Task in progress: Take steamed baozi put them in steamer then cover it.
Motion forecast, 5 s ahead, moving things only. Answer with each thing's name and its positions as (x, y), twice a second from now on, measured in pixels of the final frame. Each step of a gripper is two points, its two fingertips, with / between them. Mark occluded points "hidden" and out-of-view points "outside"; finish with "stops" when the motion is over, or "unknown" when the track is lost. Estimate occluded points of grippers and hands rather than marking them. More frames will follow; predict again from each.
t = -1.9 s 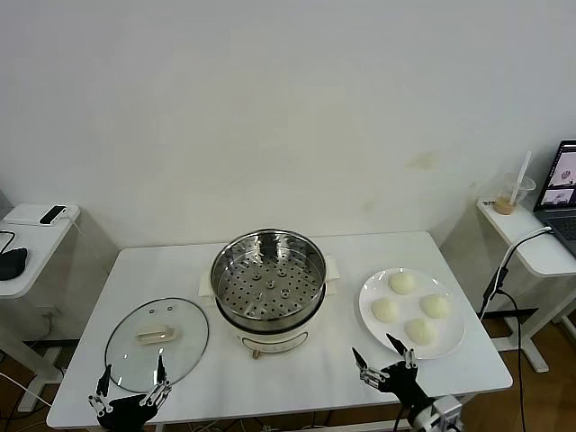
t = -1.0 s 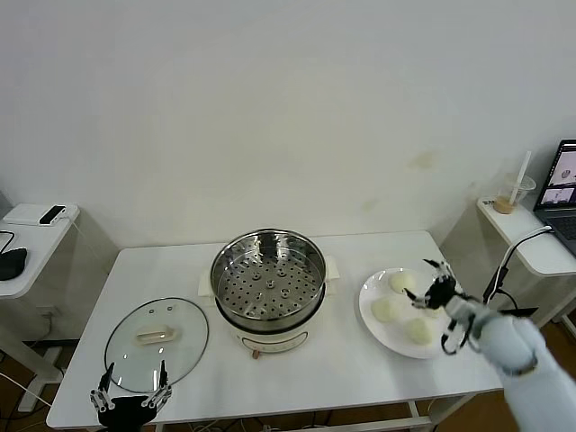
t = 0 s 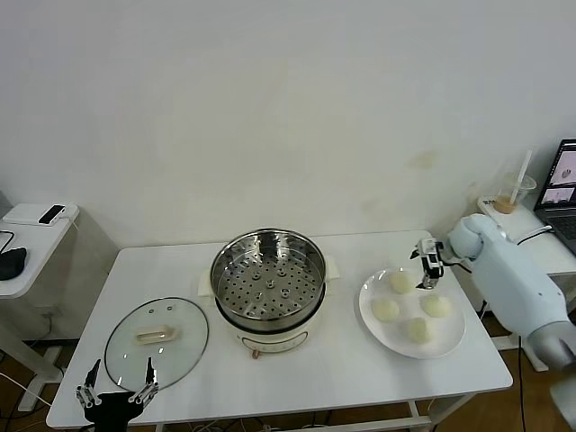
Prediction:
white baozi: (402, 283) (402, 283) (402, 282) (404, 275) (385, 243) (333, 215) (281, 226) (266, 248) (266, 250) stops
left gripper: (99, 359)/(149, 357) (98, 360)/(149, 357) (99, 360)/(148, 357) (101, 358)/(151, 356) (102, 355)/(153, 353) (98, 350)/(147, 350) (87, 348)/(137, 347) (81, 347)/(131, 345) (80, 345)/(131, 344) (79, 344)/(131, 342) (78, 339)/(130, 337)
right gripper: (416, 287)/(410, 258) (409, 290)/(404, 265) (405, 292)/(400, 270) (407, 284)/(404, 264) (387, 253)/(384, 232) (337, 226)/(331, 204) (288, 233)/(274, 214) (279, 251)/(257, 235) (283, 248)/(256, 231) (287, 246)/(255, 227) (309, 243)/(278, 217)

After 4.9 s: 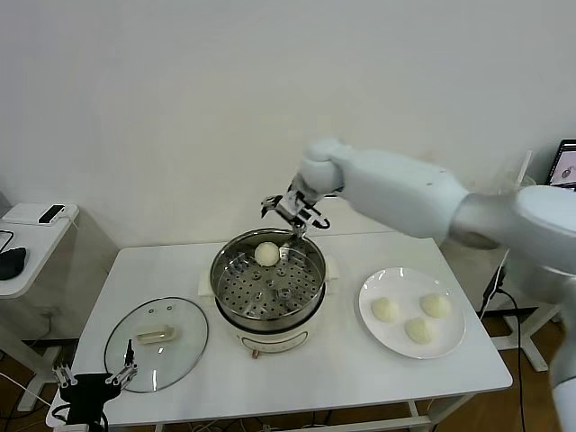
white baozi: (385, 310) (385, 310) (385, 310) (385, 310) (385, 309) (385, 301) (381, 270) (333, 236) (277, 244) (247, 265) (241, 275)
left gripper: (77, 341)/(130, 338) (79, 332)/(131, 331) (75, 335)/(126, 333) (71, 337)/(122, 335) (69, 338)/(121, 336) (70, 338)/(122, 335) (72, 333)/(124, 332) (73, 327)/(124, 327) (67, 325)/(118, 325) stops
right gripper: (296, 241)/(262, 217) (363, 251)/(345, 218) (384, 288)/(371, 255) (399, 318)/(391, 287) (390, 322)/(383, 293) (387, 313)/(382, 289) (384, 282)/(378, 258) (337, 248)/(332, 222) (281, 256)/(276, 230) (252, 278)/(245, 252) (248, 290)/(231, 261)

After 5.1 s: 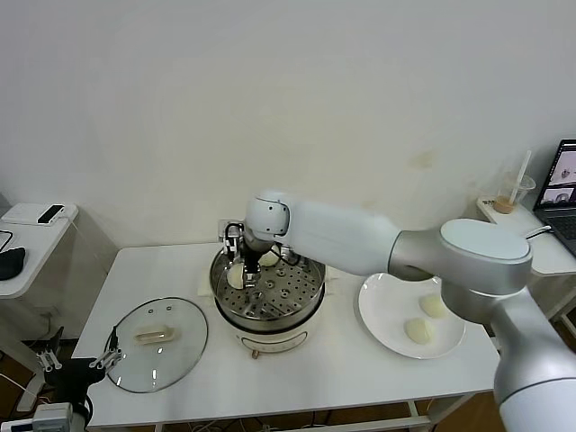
white baozi: (419, 330) (419, 330) (419, 330) (419, 330) (419, 330) (419, 330) (421, 329) (384, 298) (347, 266) (309, 247) (263, 279)
left gripper: (63, 326)/(115, 325) (69, 325)/(121, 325) (73, 327)/(124, 328) (76, 330)/(128, 331) (77, 334)/(129, 335) (74, 335)/(124, 336) (73, 335)/(123, 336) (70, 331)/(121, 332) (68, 328)/(119, 329) (64, 326)/(115, 326) (55, 328)/(108, 328)
right gripper: (248, 292)/(229, 262) (277, 257)/(262, 227) (333, 287)/(318, 255) (389, 317)/(375, 284) (435, 343)/(422, 310) (427, 345)/(417, 312) (425, 343)/(418, 316) (389, 310)/(381, 284) (353, 278)/(344, 252) (316, 258)/(304, 233) (276, 286)/(254, 266)

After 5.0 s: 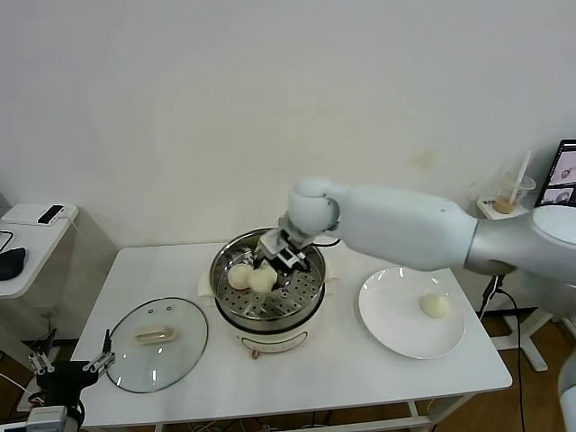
white baozi: (263, 279) (260, 297) (261, 302) stops
white baozi: (435, 305) (435, 305) (435, 305) (435, 305) (435, 305) (435, 305) (435, 305) (434, 302) (433, 297) (389, 248) (330, 237)
left gripper: (55, 328)/(108, 328) (55, 329)/(108, 329) (56, 327)/(108, 327) (59, 322)/(112, 322) (67, 318)/(119, 321) (71, 321)/(121, 323) (70, 322)/(120, 324) (69, 322)/(120, 324) (68, 322)/(120, 324) (68, 319)/(119, 321) (66, 318)/(117, 320)
right gripper: (276, 286)/(254, 266) (275, 302)/(249, 284) (280, 296)/(245, 277) (310, 267)/(282, 239) (382, 267)/(366, 235) (431, 295)/(420, 263) (440, 312)/(431, 281) (439, 312)/(432, 285) (436, 309)/(432, 286) (392, 260)/(388, 235) (334, 249)/(329, 223)

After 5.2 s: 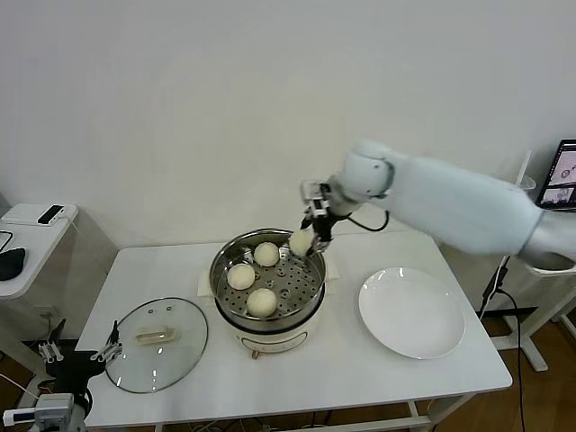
white baozi: (302, 242) (290, 267) (290, 273) stops
left gripper: (65, 319)/(116, 320) (61, 318)/(112, 319) (59, 318)/(111, 319) (59, 319)/(111, 319) (66, 316)/(113, 322) (73, 314)/(116, 326) (80, 312)/(119, 329) (126, 323)/(138, 348) (142, 316)/(147, 341) (142, 308)/(146, 333) (146, 303)/(147, 326)
right gripper: (308, 255)/(301, 228) (296, 279)/(288, 254) (295, 287)/(284, 259) (297, 287)/(284, 256) (325, 277)/(329, 250) (353, 266)/(373, 244) (381, 256)/(417, 238) (423, 291)/(463, 279) (431, 309)/(473, 301) (430, 318)/(472, 311) (427, 324)/(470, 317)

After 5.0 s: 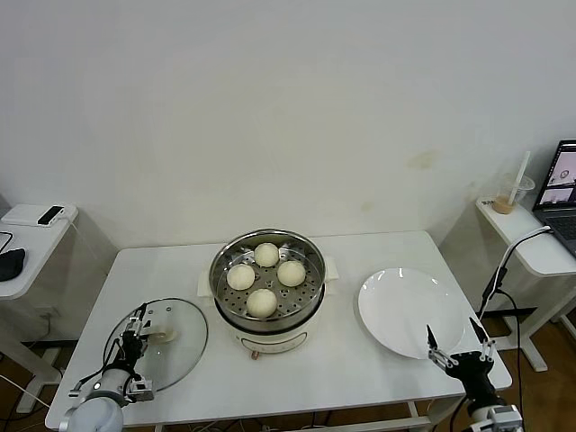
glass lid with cream handle: (157, 345) (144, 335) (131, 326) (156, 307) (182, 289) (208, 270) (251, 269) (267, 273) stops
left gripper: (146, 303)/(147, 326) (136, 297)/(136, 313) (126, 290)/(126, 301) (150, 271)/(151, 282) (175, 253)/(175, 263) (199, 234)/(200, 245) (241, 231)/(241, 242) (259, 234)/(259, 245) (260, 233)/(260, 248) (259, 231)/(259, 253) (259, 229)/(259, 256)
right gripper: (427, 324)/(470, 317) (421, 324)/(463, 315) (416, 323)/(457, 313) (407, 327)/(447, 316) (398, 330)/(437, 319) (389, 334)/(427, 322) (380, 338)/(417, 326) (375, 341)/(411, 329) (372, 344)/(408, 330) (370, 346)/(405, 332) (368, 347)/(403, 333)

